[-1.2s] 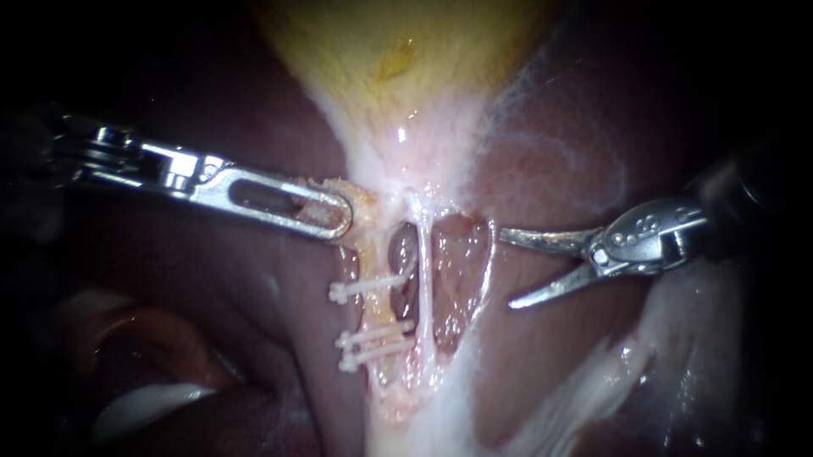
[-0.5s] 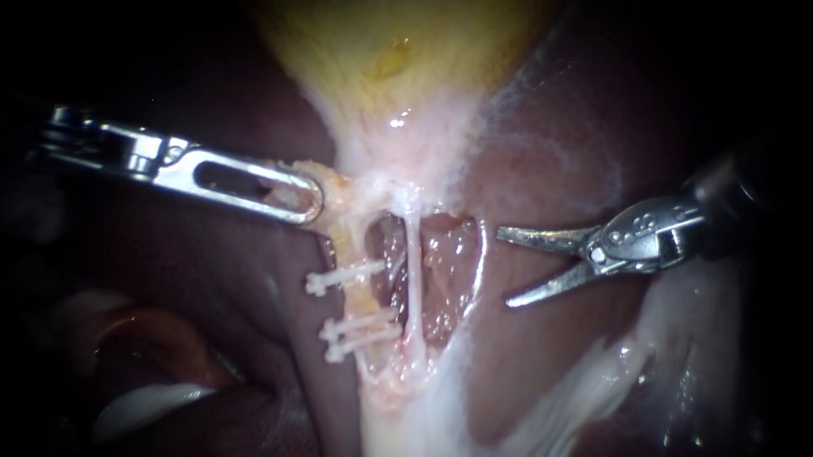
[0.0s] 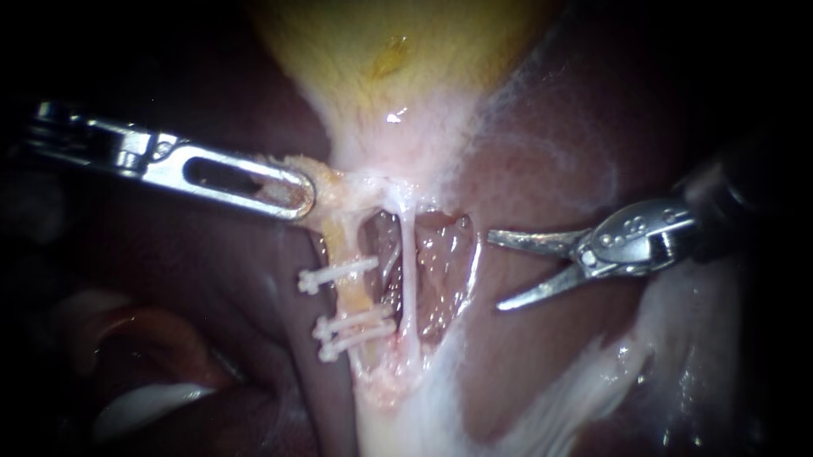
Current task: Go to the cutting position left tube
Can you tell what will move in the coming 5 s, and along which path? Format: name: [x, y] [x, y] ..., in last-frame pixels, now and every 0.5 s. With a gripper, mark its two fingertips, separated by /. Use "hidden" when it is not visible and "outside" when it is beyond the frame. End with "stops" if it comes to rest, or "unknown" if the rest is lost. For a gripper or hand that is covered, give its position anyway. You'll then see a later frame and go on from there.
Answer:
right gripper: [488, 236]/[498, 307] [437, 255]/[446, 325] [385, 270]/[393, 339] [365, 277]/[369, 344] [355, 279]/[352, 344] [339, 275]/[334, 338] [322, 269]/[317, 330] [306, 263]/[306, 322] [284, 263]/[283, 322] [273, 260]/[270, 319] [271, 259]/[268, 319]

